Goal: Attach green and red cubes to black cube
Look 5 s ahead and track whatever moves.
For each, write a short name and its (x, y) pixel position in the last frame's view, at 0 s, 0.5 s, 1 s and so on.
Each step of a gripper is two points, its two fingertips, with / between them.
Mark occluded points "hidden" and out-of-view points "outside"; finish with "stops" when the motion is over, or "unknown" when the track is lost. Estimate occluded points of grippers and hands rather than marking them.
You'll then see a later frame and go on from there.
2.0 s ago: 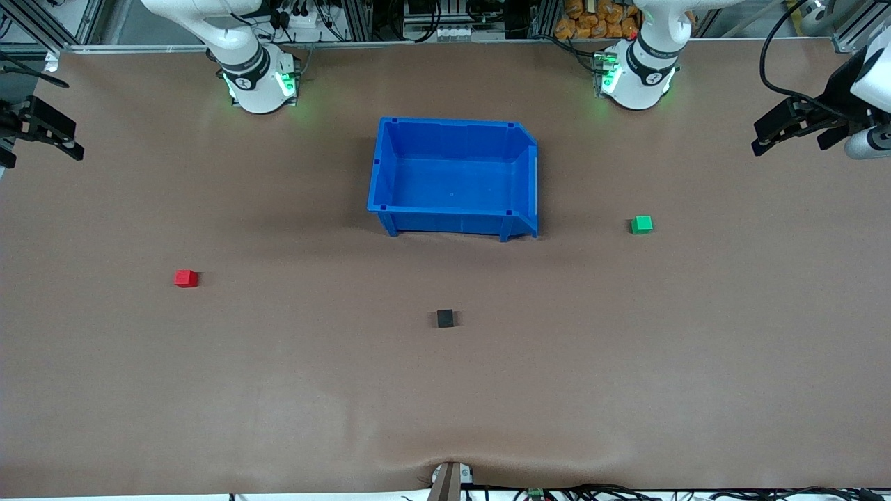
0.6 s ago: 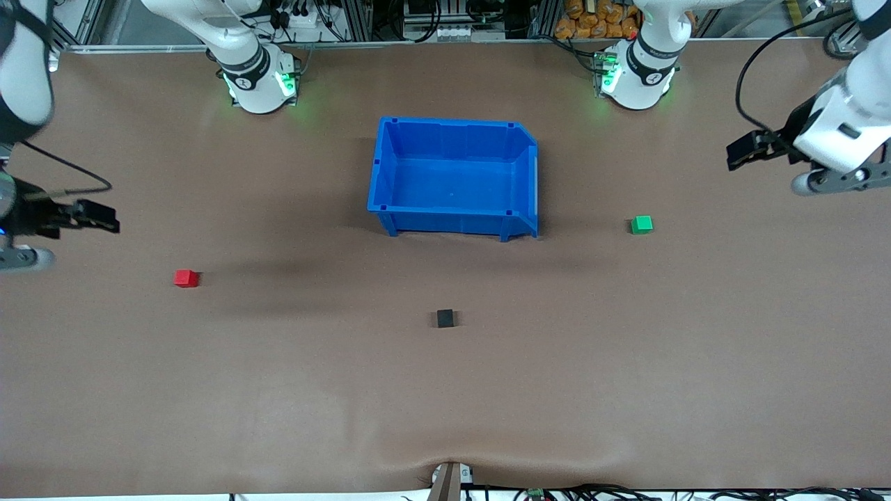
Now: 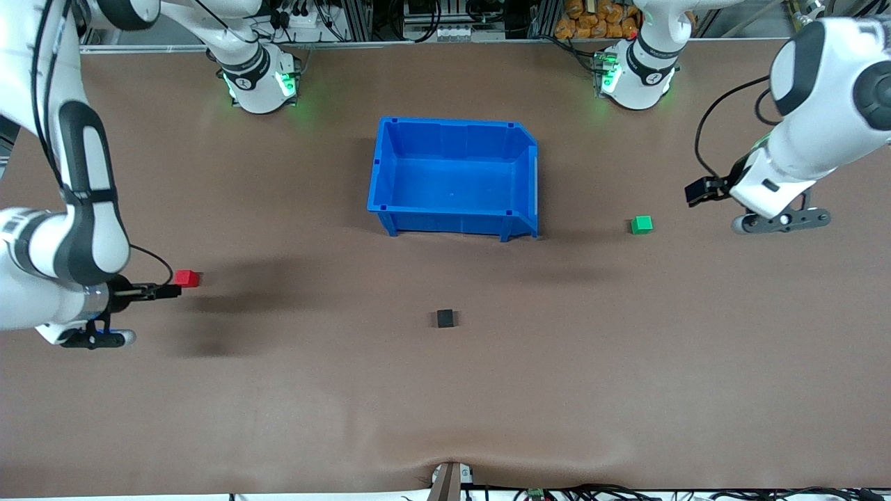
red cube: (185, 278) (185, 278) (186, 278) (186, 277) (235, 291) (322, 311) (385, 324) (418, 321) (437, 311) (444, 308) (444, 308)
black cube: (445, 319) (445, 319) (445, 319) (445, 319) (445, 319) (445, 319) (445, 319) (446, 318) (457, 310) stops
green cube: (642, 224) (642, 224) (642, 224) (642, 224) (642, 224) (642, 224) (642, 224) (642, 224) (642, 224) (638, 226) (621, 239)
robot's left gripper: (695, 205)/(744, 200) (668, 217)/(711, 213) (649, 219)/(689, 215) (633, 230)/(669, 227) (637, 238)/(671, 233) (636, 240)/(667, 234) (636, 237)/(661, 232) (634, 237)/(659, 232) (636, 236)/(651, 234) (636, 236)/(650, 234) (620, 251)/(633, 245)
robot's right gripper: (142, 292)/(180, 291) (159, 295)/(192, 294) (179, 286)/(198, 286) (185, 281)/(199, 281) (229, 293)/(241, 301) (317, 308)/(323, 322) (385, 319)/(386, 335) (417, 315)/(417, 331) (436, 306)/(436, 321) (436, 300)/(439, 329) (377, 317)/(382, 355)

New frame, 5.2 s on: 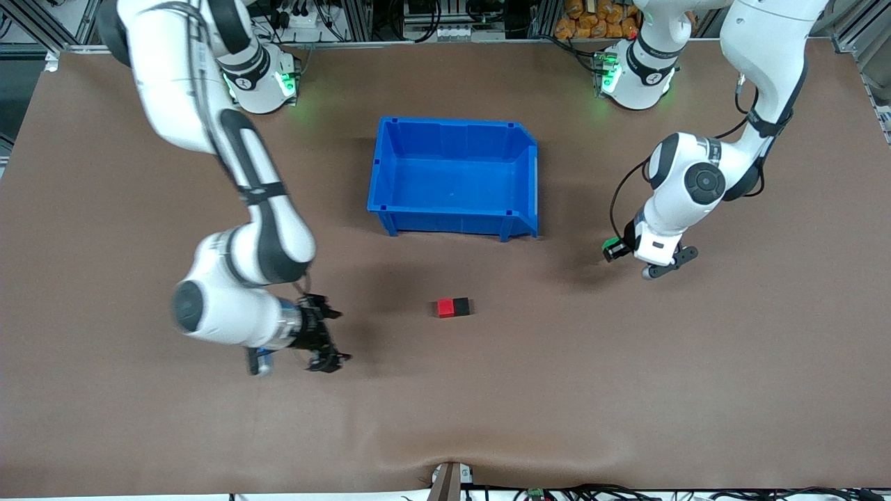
green cube: (611, 246) (589, 276) (548, 290) (504, 302) (498, 305) (491, 308) (486, 308) (481, 307) (477, 306) stops
robot's left gripper: (613, 261)/(625, 254) (593, 291)/(603, 281) (558, 314)/(564, 301) (510, 313)/(512, 299) (501, 314)/(501, 299) (497, 318)/(495, 303) (497, 317)/(494, 302) (490, 313)/(487, 298) (488, 316)/(485, 301) (482, 314)/(479, 299) (481, 310)/(479, 295)
robot's right gripper: (341, 318)/(350, 357) (200, 297)/(220, 332) (69, 226)/(111, 244) (71, 189)/(124, 196) (67, 171)/(121, 172) (36, 172)/(96, 170) (29, 173)/(90, 167) (24, 172)/(85, 167) (19, 172)/(81, 167) stops

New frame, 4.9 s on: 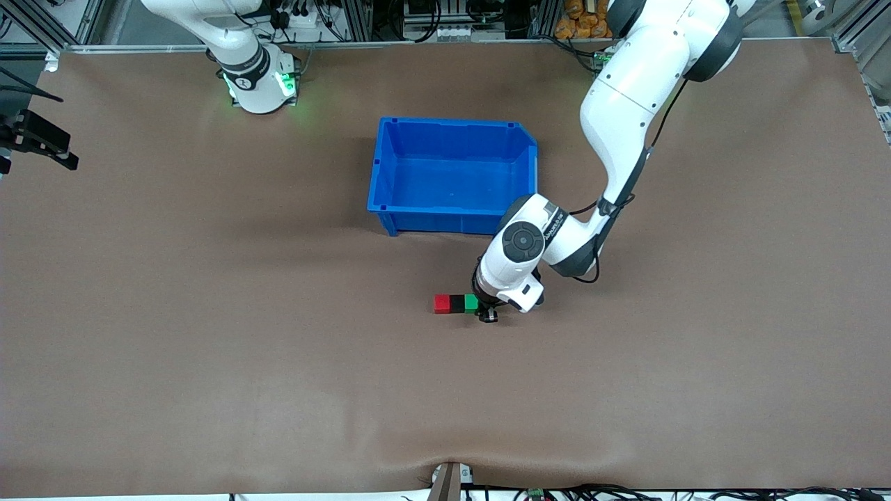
robot's left gripper: (481, 311)/(478, 296) (484, 307)/(481, 292) (489, 320)/(485, 285) (518, 321)/(524, 281) (586, 298)/(609, 259) (683, 261)/(721, 228) (770, 211)/(826, 194) (778, 195)/(836, 179) (789, 191)/(849, 175) (783, 175)/(843, 160) (767, 147)/(830, 141)

